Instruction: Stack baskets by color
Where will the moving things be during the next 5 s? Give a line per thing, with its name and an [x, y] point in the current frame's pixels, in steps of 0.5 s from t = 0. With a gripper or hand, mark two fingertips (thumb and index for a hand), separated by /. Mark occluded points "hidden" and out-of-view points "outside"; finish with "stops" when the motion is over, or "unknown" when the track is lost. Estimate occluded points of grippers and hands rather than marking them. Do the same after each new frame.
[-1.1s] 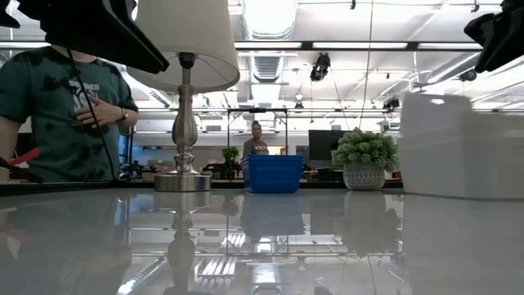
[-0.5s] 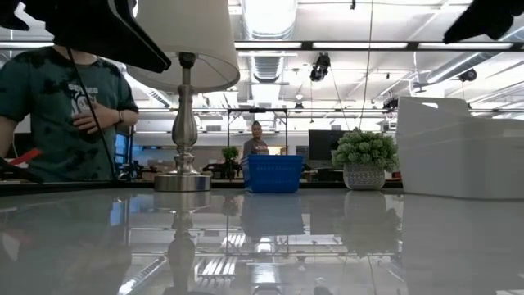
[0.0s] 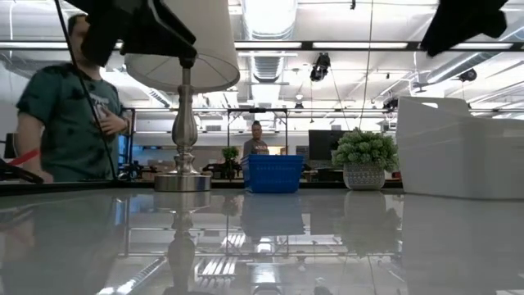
white plastic basket: [465, 145] [465, 145] [465, 145] [461, 126] [458, 107] [457, 107] [458, 134] [456, 149] stops
white plastic basket: [473, 161] [473, 161] [473, 161] [469, 161] [465, 161] [463, 161] [461, 160] [459, 159] stops
right gripper: [431, 57]/[420, 48] [420, 87]/[407, 88] [415, 107]/[404, 109] [413, 101]/[406, 102] [411, 96]/[409, 94] [411, 103]/[412, 100] [410, 124]/[412, 121] [409, 128]/[406, 126] [413, 120]/[403, 120] [417, 126]/[407, 127] [420, 126]/[411, 127]
human hand on the left: [53, 179]/[51, 190] [91, 178]/[88, 188] [124, 175]/[124, 185] [115, 176]/[114, 186] [106, 178]/[103, 186] [94, 178]/[91, 187] [92, 178]/[89, 186] [115, 178]/[114, 185] [131, 177]/[131, 184] outside outside
human hand on the right: [103, 109]/[97, 120] [114, 122]/[113, 128] outside outside outside [130, 138]/[125, 142] [126, 140]/[122, 142] [133, 140]/[132, 143] [138, 143]/[138, 147] outside outside

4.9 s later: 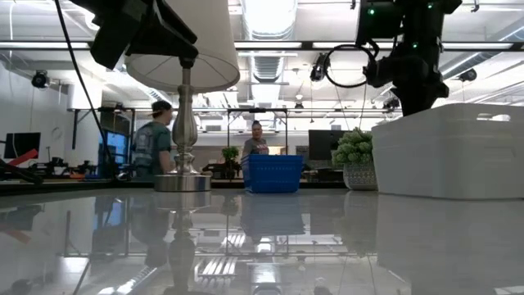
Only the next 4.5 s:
left gripper: [197, 54]/[197, 39] [168, 56]/[168, 44] [139, 58]/[139, 50] [111, 60]/[110, 56] [110, 54]/[109, 49] [109, 48]/[108, 43] stops
right gripper: [420, 131]/[410, 133] [420, 104]/[413, 104] [420, 78]/[416, 76] [420, 51]/[418, 48] [414, 63]/[413, 60] [408, 75]/[407, 72] [404, 85]/[403, 81] stops

